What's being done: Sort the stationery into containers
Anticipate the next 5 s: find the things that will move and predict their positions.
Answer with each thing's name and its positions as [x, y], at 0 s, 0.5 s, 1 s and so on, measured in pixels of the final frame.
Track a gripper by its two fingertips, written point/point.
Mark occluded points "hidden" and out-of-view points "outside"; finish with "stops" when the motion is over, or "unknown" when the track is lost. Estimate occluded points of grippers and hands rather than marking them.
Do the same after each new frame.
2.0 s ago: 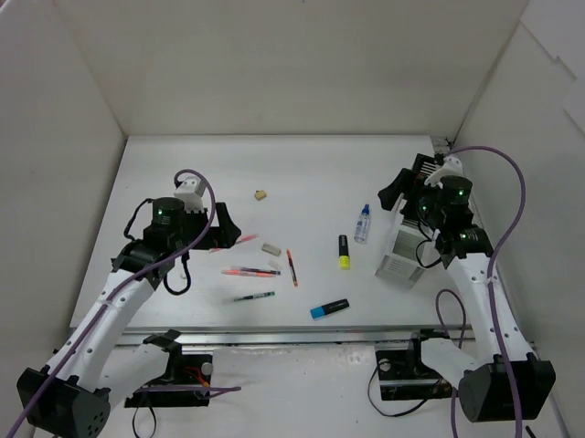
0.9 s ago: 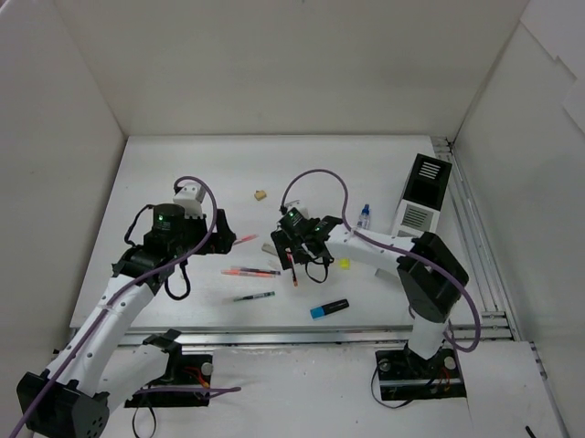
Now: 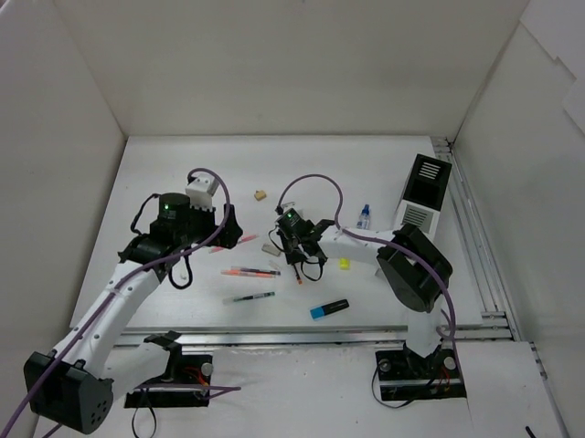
orange and black gel pen: [294, 266] [309, 267] [329, 244] [347, 248] [353, 250] [357, 250] [359, 252] stops
robot's left gripper: [211, 224]/[240, 230] [225, 213]/[252, 225] [261, 166]/[267, 204] [263, 230]/[252, 258] [274, 253]/[264, 274] [277, 253]/[272, 265] [274, 262]/[271, 270] [274, 264]/[272, 268] stops
robot's right gripper: [289, 260]/[290, 259] [305, 260]/[305, 260] [326, 235]/[326, 235] [345, 240]/[346, 240] [351, 242]/[352, 242] [356, 240]/[357, 240] [358, 242]/[359, 242] stops

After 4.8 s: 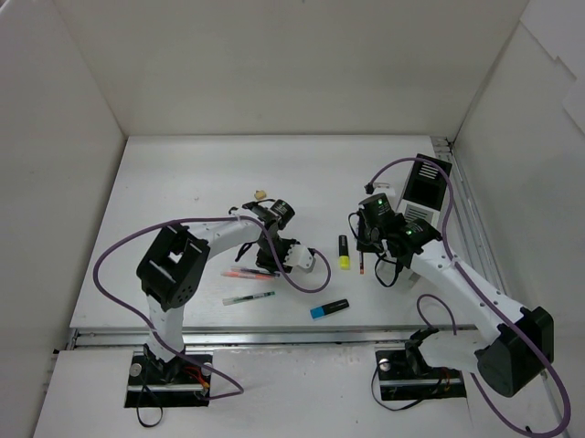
orange and black gel pen: [361, 253] [363, 250] [367, 242] hidden hidden [331, 220] [330, 230] [328, 236] [324, 242] [321, 247] [320, 247]
clear pen cap: hidden hidden hidden hidden [288, 211] hidden [304, 261] stops
robot's left gripper: [278, 263]/[275, 271] [277, 267]/[276, 268] [290, 215]/[290, 217] [291, 165]/[291, 166] [291, 231]/[292, 232] [304, 264]/[304, 265] stops
robot's right gripper: [360, 243]/[361, 243] [360, 243]/[361, 243] [363, 234]/[364, 234] [373, 192]/[374, 191] [340, 195]/[340, 194] [323, 228]/[323, 228] [324, 236]/[323, 236] [321, 245]/[321, 244] [319, 249]/[319, 248] [313, 255]/[313, 254] [312, 257]/[312, 256]

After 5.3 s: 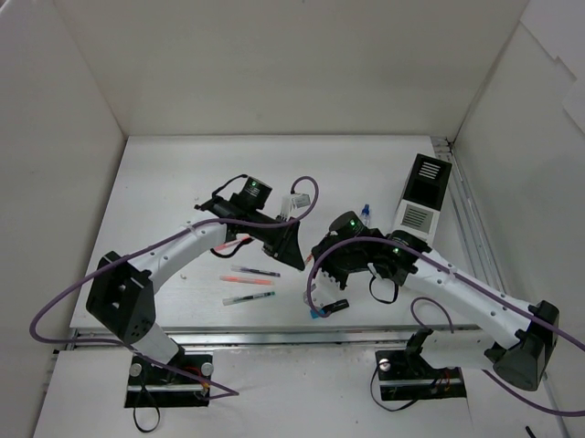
orange and black gel pen: [320, 245] [324, 234] [323, 234] [306, 262] [308, 233] [357, 188] [397, 212] [399, 227] hidden hidden hidden
clear pen cap: [304, 264] [308, 256] [307, 254] [291, 282] [289, 240] [347, 170] [398, 190] [399, 207] hidden hidden hidden
robot's left gripper: [304, 266]/[305, 267] [311, 253]/[312, 254] [316, 248]/[316, 249] [316, 214]/[322, 224] [274, 191]/[292, 206] [216, 193]/[245, 201] [221, 211]/[248, 217] [221, 218]/[248, 223] [217, 217]/[244, 222] [216, 217]/[243, 221] [195, 231]/[225, 227]
robot's right gripper: [313, 256]/[312, 255] [315, 246]/[314, 246] [316, 247]/[315, 247] [299, 277]/[299, 276] [296, 237]/[296, 237] [349, 181]/[350, 180] [402, 207]/[403, 207] [401, 221]/[402, 221] [404, 230]/[408, 230] [399, 229]/[418, 230] [307, 227]/[332, 206]

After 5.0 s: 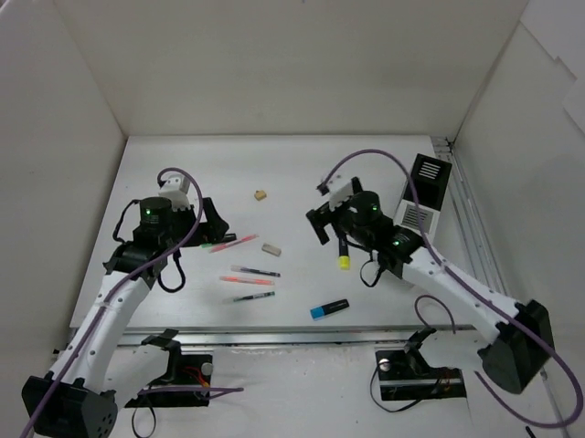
slim pink highlighter pen: [233, 243] [233, 243] [233, 243] [234, 245] [236, 243] [266, 225] [366, 205] [412, 219] [413, 222] [412, 229] [410, 233]
robot's left gripper: [197, 228]/[227, 225] [168, 261]/[196, 243] [173, 261]/[199, 243] [173, 258]/[200, 241] [176, 258]/[203, 241] [177, 257]/[204, 240] [187, 256]/[212, 241] [195, 255]/[220, 241] [193, 255]/[219, 240] [198, 256]/[223, 242] [199, 255]/[225, 241]
robot's right gripper: [314, 222]/[340, 202] [245, 245]/[255, 218] [236, 253]/[242, 231] [240, 249]/[242, 245] [242, 252]/[242, 251] [266, 223]/[267, 223] [387, 223]/[388, 223] [408, 234]/[409, 234] [407, 235]/[408, 235] [408, 242]/[409, 242] [406, 246]/[407, 246]

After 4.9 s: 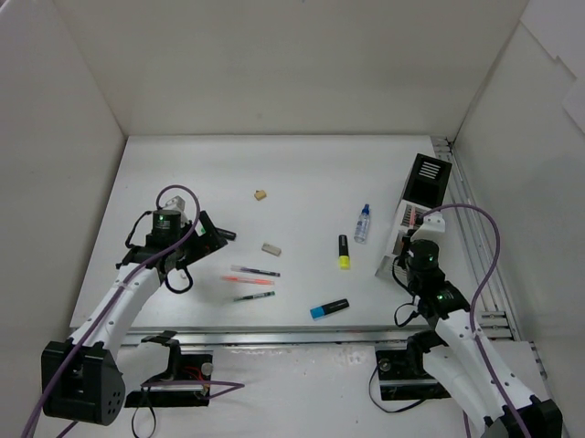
slim pink highlighter pen: [410, 233] hidden hidden [406, 244] stops
dark blue gel pen: [255, 271] [255, 271] [255, 271] [255, 271] [255, 271] [255, 271] [256, 269] [258, 265] [262, 257] [308, 204] [380, 202]
robot's left gripper: [199, 256]/[225, 242] [199, 255]/[225, 242] [200, 253]/[226, 240] [207, 255]/[234, 243] [225, 268]/[251, 250] [239, 271]/[261, 252] [244, 268]/[259, 255] [251, 259]/[256, 254] [255, 252]/[255, 251] [309, 189]/[309, 189] [390, 191]/[390, 192]
robot's right gripper: [407, 245]/[408, 245] [404, 245]/[408, 245] [402, 245]/[411, 247] [397, 219]/[432, 222] [397, 221]/[433, 226] [406, 222]/[442, 230] [407, 223]/[443, 232] [411, 224]/[447, 233] [416, 225]/[452, 235] [438, 228]/[472, 249] [470, 241]/[497, 271]

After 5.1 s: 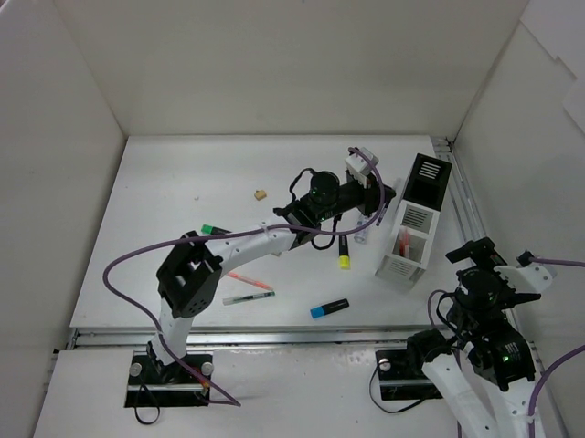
slim orange highlighter pen: [247, 281] [247, 281] [247, 281] [247, 281] [247, 281] [250, 278] [255, 272] [261, 265] [279, 257] [298, 249] [307, 245]
dark blue gel pen: [388, 202] [407, 207] [407, 230] hidden hidden hidden hidden hidden hidden hidden hidden
robot's left gripper: [393, 191]/[394, 191] [413, 197]/[413, 197] [414, 214]/[414, 215] [397, 220]/[413, 242] [286, 206]/[317, 209] [222, 281]/[249, 266] [241, 269]/[246, 265] [254, 257]/[254, 257] [300, 225]/[300, 225] [310, 234]/[310, 234] [316, 231]/[320, 235]
robot's right gripper: [469, 242]/[497, 272] [469, 242]/[496, 272] [469, 243]/[496, 272] [468, 242]/[496, 272] [408, 229]/[444, 240] [384, 223]/[420, 229] [396, 221]/[433, 229] [379, 229]/[416, 229] [339, 228]/[371, 222] [312, 222]/[332, 219] [314, 223]/[315, 223]

